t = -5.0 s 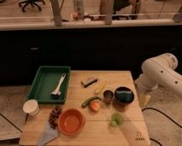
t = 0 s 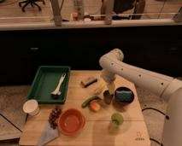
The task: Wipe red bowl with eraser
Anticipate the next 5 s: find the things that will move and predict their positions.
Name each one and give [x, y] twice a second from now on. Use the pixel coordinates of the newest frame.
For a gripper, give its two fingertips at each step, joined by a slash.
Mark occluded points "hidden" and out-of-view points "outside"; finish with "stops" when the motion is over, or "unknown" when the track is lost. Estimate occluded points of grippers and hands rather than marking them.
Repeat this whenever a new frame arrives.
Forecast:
metal cup: [108, 97] [107, 96] [106, 96] [106, 96] [105, 96] [104, 95] [103, 95] stops
robot's right gripper: [111, 94]/[102, 79] [109, 93]/[99, 79] [107, 93]/[97, 79] [105, 92]/[95, 79] [103, 92]/[93, 79] [101, 92]/[91, 80] [99, 92]/[89, 80] [99, 92]/[89, 80] [99, 92]/[90, 81] [100, 92]/[91, 81] [98, 90]/[88, 79]

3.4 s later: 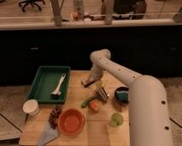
robot's right gripper: [99, 92]/[89, 80] [99, 92]/[90, 81] [100, 92]/[91, 81] [99, 91]/[89, 79] [96, 88]/[86, 77] [96, 87]/[86, 77] [95, 88]/[88, 79] [92, 85]/[91, 83] [92, 84]/[91, 84] [93, 82]/[92, 82] [93, 80]/[93, 79]

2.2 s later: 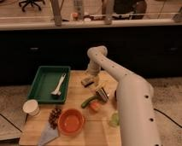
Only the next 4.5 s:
robot's right gripper: [96, 87]/[86, 77] [96, 88]/[87, 77] [94, 87]/[89, 81] [92, 84]/[91, 84] [92, 84]/[91, 84] [93, 81]/[92, 81] [94, 78]/[93, 78] [93, 78]/[93, 78] [93, 79]/[92, 78] [92, 81]/[91, 81]

